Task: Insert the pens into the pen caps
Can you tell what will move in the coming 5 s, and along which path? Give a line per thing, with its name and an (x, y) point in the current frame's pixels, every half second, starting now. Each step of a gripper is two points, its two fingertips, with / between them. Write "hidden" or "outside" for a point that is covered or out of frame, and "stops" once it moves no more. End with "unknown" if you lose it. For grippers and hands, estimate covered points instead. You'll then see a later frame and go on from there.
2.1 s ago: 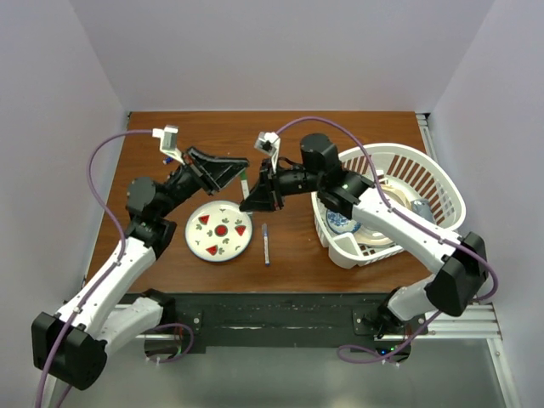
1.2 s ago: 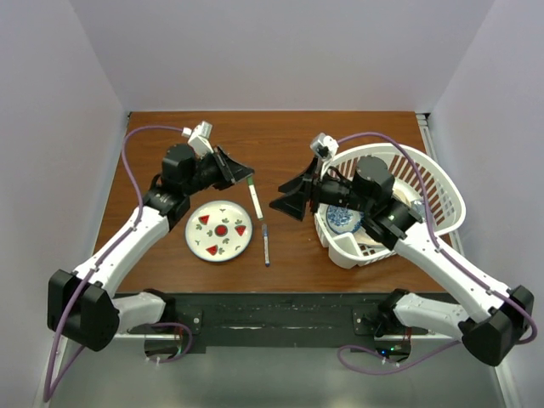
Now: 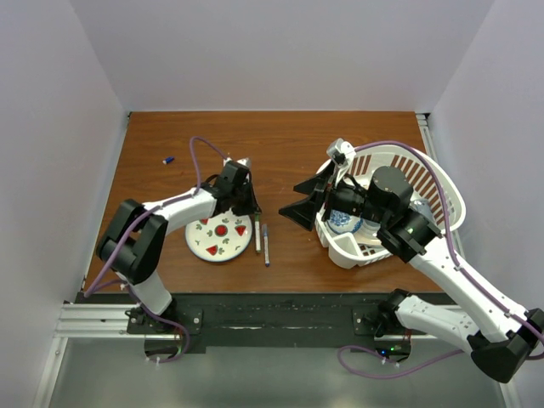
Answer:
white pen: hidden hidden hidden (225, 162) (225, 162) (226, 166) (240, 177) (264, 178) (268, 183) (273, 185) (286, 187)
robot's left gripper: (258, 211)/(259, 211) (254, 214)/(258, 213) (252, 192)/(262, 191) (215, 164)/(227, 161) (220, 164)/(231, 164) (223, 163)/(223, 163) (237, 170)/(237, 170) (268, 174)/(268, 174) (266, 174)/(266, 174) (251, 158)/(263, 159) (169, 141)/(188, 134)
robot's right gripper: (280, 209)/(293, 188) (279, 210)/(293, 188) (281, 210)/(294, 188) (283, 211)/(296, 188) (288, 214)/(301, 189) (291, 215)/(304, 191) (282, 203)/(300, 191) (263, 194)/(277, 187) (261, 188)/(264, 186) (265, 191)/(265, 191) (283, 193)/(283, 193)

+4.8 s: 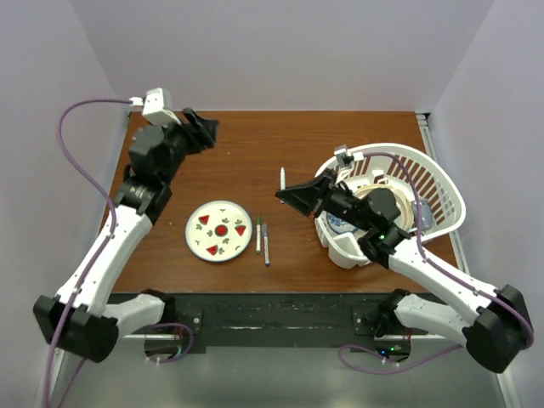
white pen: (282, 185) (291, 190) (290, 190) (290, 190) (291, 189) (293, 189) (296, 189) (298, 189) (298, 191) stops
blue pen cap: hidden (168, 160) (168, 160) hidden hidden hidden hidden (199, 176) (193, 177) stops
robot's left gripper: (197, 125)/(217, 121) (146, 164)/(159, 151) (154, 165)/(167, 155) (158, 161)/(170, 153) (162, 161)/(170, 156) (163, 159)/(169, 156) (179, 162)/(185, 160) (198, 173)/(204, 172) (179, 177)/(194, 176) (166, 161)/(181, 154) (183, 172)/(194, 165)
robot's right gripper: (277, 191)/(277, 191) (285, 196)/(285, 196) (285, 195)/(285, 195) (285, 195)/(286, 194) (286, 194)/(287, 194) (288, 194)/(288, 194) (292, 194)/(292, 194) (292, 194)/(293, 194) (292, 196)/(292, 196) stops

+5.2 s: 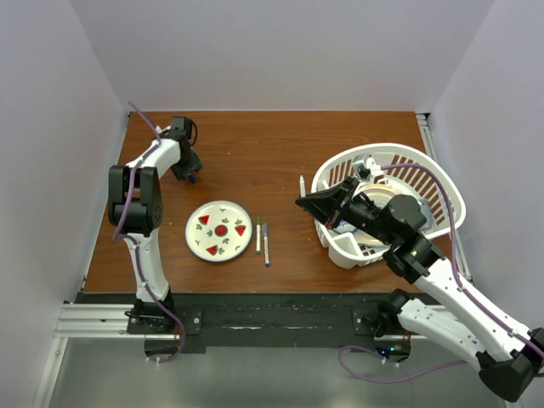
white pen: (303, 193) (303, 193) (296, 194) (276, 193) (269, 192) stops
blue pen cap: (191, 178) (190, 178) (197, 180) (250, 162) (259, 160) stops
robot's left gripper: (184, 177)/(195, 172) (185, 179)/(190, 176) (195, 179)/(195, 179) (253, 155)/(253, 155) (257, 152)/(257, 152) (262, 156)/(262, 156) stops
robot's right gripper: (297, 198)/(298, 198) (299, 198)/(299, 198) (292, 199)/(292, 199) (272, 199)/(272, 199) (265, 193)/(265, 193) stops

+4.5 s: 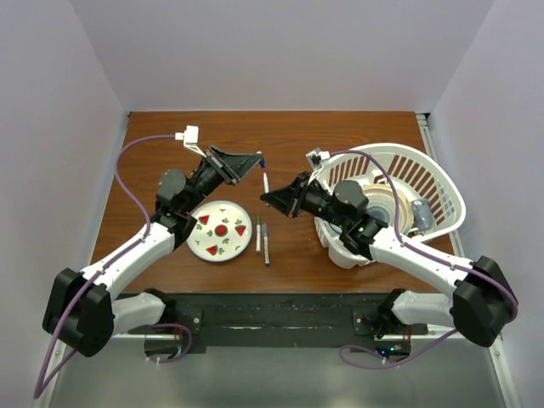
white pen: (266, 189) (266, 190) (266, 191) (266, 193) (267, 196) (269, 197) (271, 197) (273, 197) (272, 197) (263, 192) (273, 213)
blue pen cap: (262, 160) (262, 163) (263, 166) (263, 169) (264, 173) (266, 175) (269, 177) (271, 179) (268, 179) (260, 176) (271, 197)
robot's left gripper: (260, 155)/(260, 155) (261, 156)/(261, 156) (263, 159)/(263, 159) (261, 167)/(261, 167) (263, 169)/(263, 169) (264, 173)/(264, 173) (270, 175)/(270, 175) (272, 177)/(272, 177) (270, 179)/(270, 180) (262, 176)/(263, 176) (271, 180)/(271, 180)
robot's right gripper: (262, 196)/(262, 195) (262, 196)/(262, 195) (262, 196)/(262, 195) (264, 202)/(264, 201) (264, 203)/(264, 203) (264, 206)/(264, 206) (269, 205)/(269, 204) (271, 204)/(271, 204) (270, 202)/(270, 202) (261, 196)/(261, 196) (274, 205)/(286, 191)

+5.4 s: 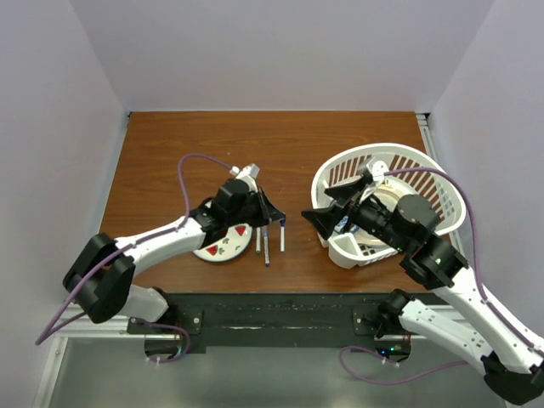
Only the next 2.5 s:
blue pen cap: (282, 220) (282, 231) (278, 232) stops
robot's left gripper: (282, 215)/(283, 215) (282, 228)/(283, 228) (277, 227)/(279, 226) (266, 217)/(289, 215) (243, 180)/(268, 193) (237, 187)/(262, 201)
robot's right gripper: (302, 210)/(323, 190) (312, 208)/(336, 191) (309, 207)/(333, 191) (309, 207)/(332, 192) (315, 202)/(342, 199) (314, 202)/(342, 202)

